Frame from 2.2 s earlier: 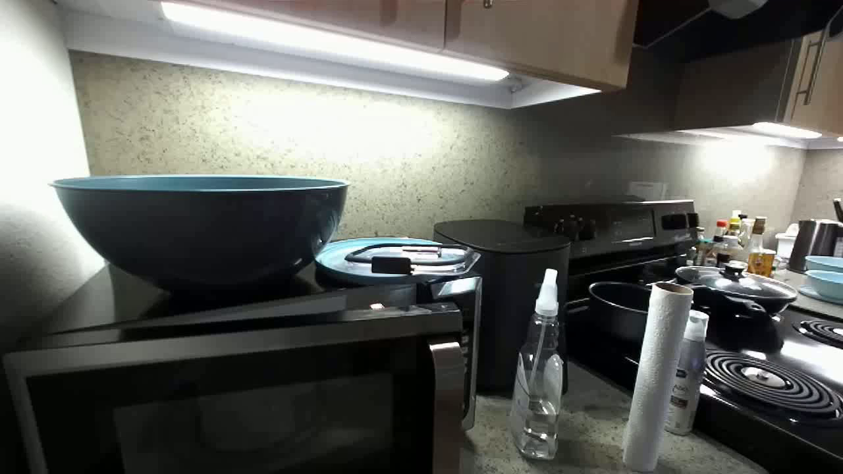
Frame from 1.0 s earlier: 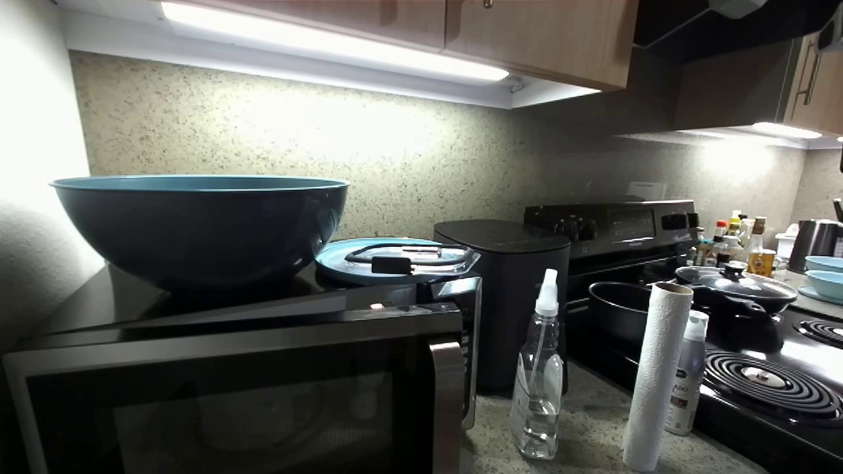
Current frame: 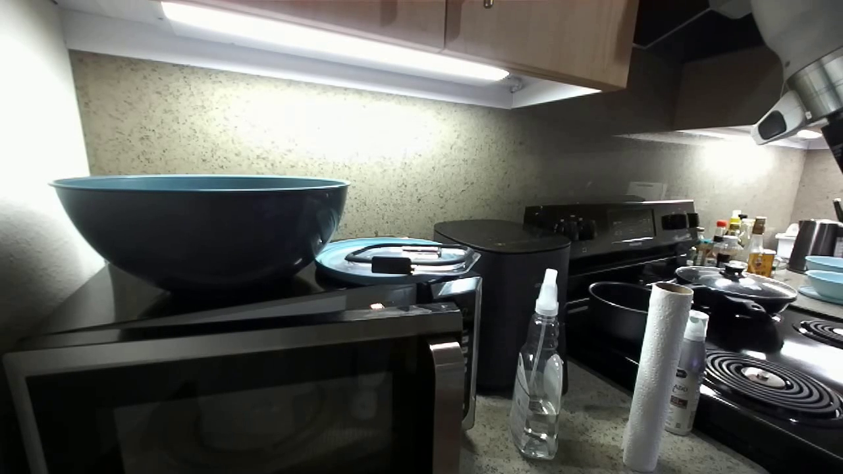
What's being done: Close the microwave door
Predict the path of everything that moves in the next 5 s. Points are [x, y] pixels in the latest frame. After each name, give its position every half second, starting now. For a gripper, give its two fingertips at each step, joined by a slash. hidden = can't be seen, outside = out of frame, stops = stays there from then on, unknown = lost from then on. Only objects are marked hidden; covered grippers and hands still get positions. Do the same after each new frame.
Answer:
robot gripper: outside outside outside [809, 382]/[761, 356] [791, 434]/[735, 395] [744, 473]/[686, 425] [674, 473]/[622, 425] [603, 473]/[557, 424] [554, 473]/[517, 422] [522, 472]/[497, 417] [488, 460]/[472, 403]

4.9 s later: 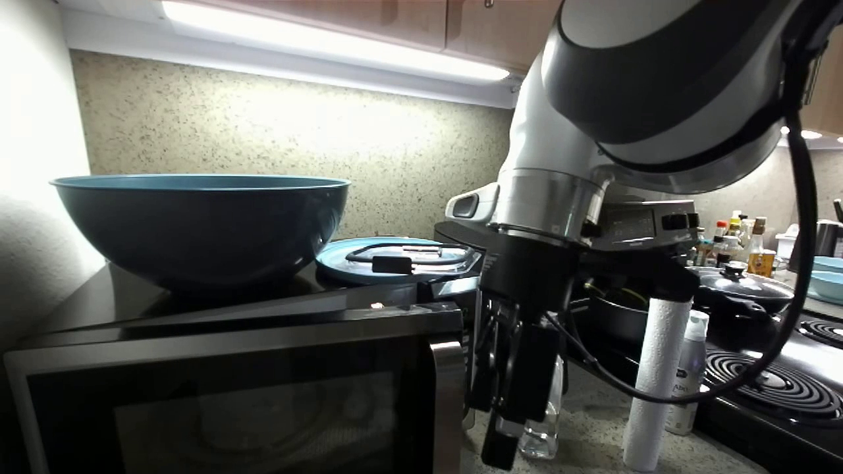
robot gripper: [497, 465]/[477, 408] [454, 436]/[450, 385] [424, 400]/[429, 361] [404, 369]/[412, 339] [398, 362]/[406, 335] [394, 357]/[402, 333] [406, 369]/[414, 344] [438, 402]/[442, 374] [464, 435]/[461, 400] [456, 432]/[457, 405] [445, 425]/[455, 408]

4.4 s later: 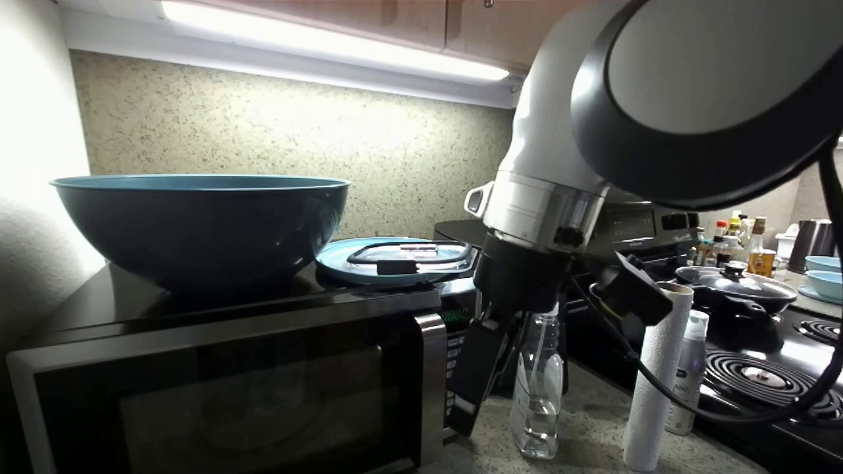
robot gripper: [458, 433]/[457, 404] [447, 427]/[455, 408] [436, 420]/[453, 411] [420, 406]/[431, 396] [390, 377]/[390, 363] [389, 371]/[384, 359] [387, 366]/[378, 354] [386, 361]/[372, 350] stops

